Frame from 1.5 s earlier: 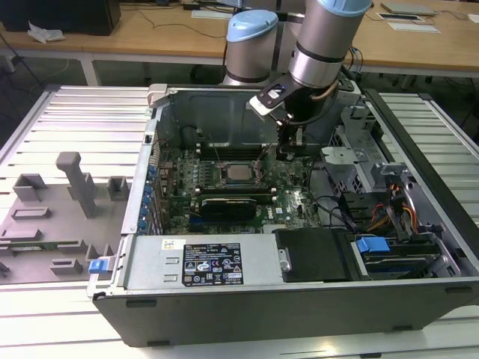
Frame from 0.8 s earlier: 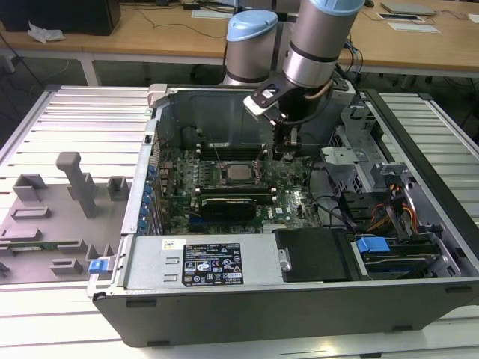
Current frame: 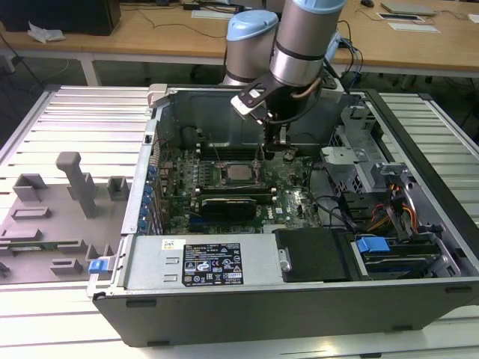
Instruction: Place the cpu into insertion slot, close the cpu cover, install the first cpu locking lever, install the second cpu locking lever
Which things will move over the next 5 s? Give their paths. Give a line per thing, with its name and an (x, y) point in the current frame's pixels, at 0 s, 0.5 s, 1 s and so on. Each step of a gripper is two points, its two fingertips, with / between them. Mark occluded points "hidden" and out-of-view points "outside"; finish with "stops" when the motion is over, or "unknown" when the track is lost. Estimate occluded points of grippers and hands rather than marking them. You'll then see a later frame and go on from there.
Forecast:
metal CPU cover: (256, 161) (250, 165) (245, 168) (240, 171) stops
gripper: (266, 157)/(266, 157) (261, 157)/(261, 157) (260, 157)/(260, 157) (259, 158)/(259, 157) (255, 160)/(255, 159) (245, 162)/(245, 162) stops

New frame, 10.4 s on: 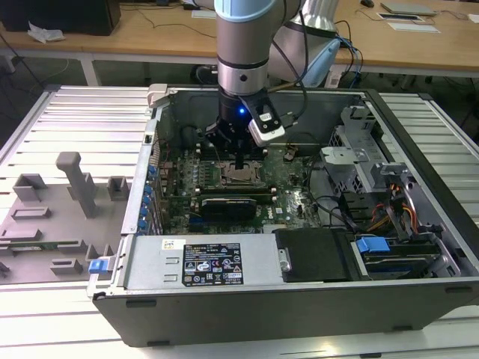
gripper: (240, 165)/(239, 165) (240, 162)/(239, 162) (240, 162)/(239, 162) (240, 162)/(239, 162) (239, 162)/(239, 162) (237, 162)/(236, 162) (232, 161)/(232, 161) (227, 161)/(227, 161) (220, 161)/(220, 161) (219, 159)/(219, 159) (216, 158)/(216, 158)

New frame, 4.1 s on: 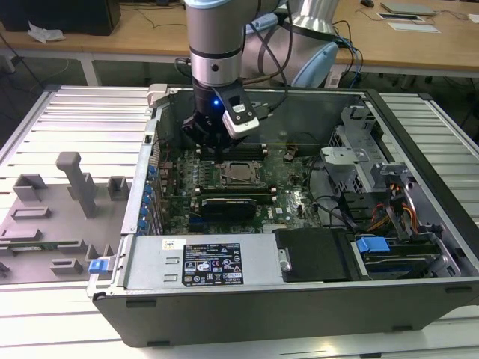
thin metal CPU locking lever: (216, 150) (216, 150) (216, 150) (216, 150) (216, 150) (216, 150) (216, 150) (216, 150) (216, 150) (219, 151) (225, 152)
gripper: (219, 160)/(219, 160) (219, 158)/(219, 158) (214, 158)/(214, 158) (209, 157)/(209, 157) (208, 153)/(207, 153) (206, 151)/(206, 151) (206, 147)/(206, 147) (206, 145)/(206, 145) (206, 144)/(206, 144) (206, 142)/(206, 142) (212, 142)/(212, 142)

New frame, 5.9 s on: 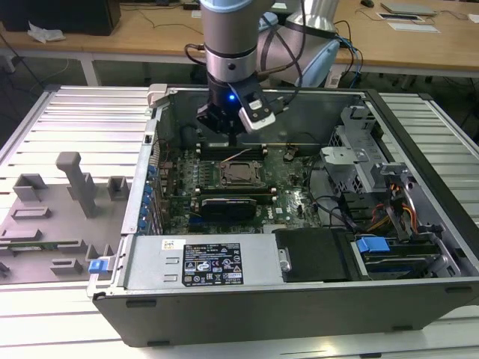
gripper: (235, 144)/(234, 144) (239, 144)/(238, 144) (242, 145)/(242, 145) (244, 146)/(243, 146) stops

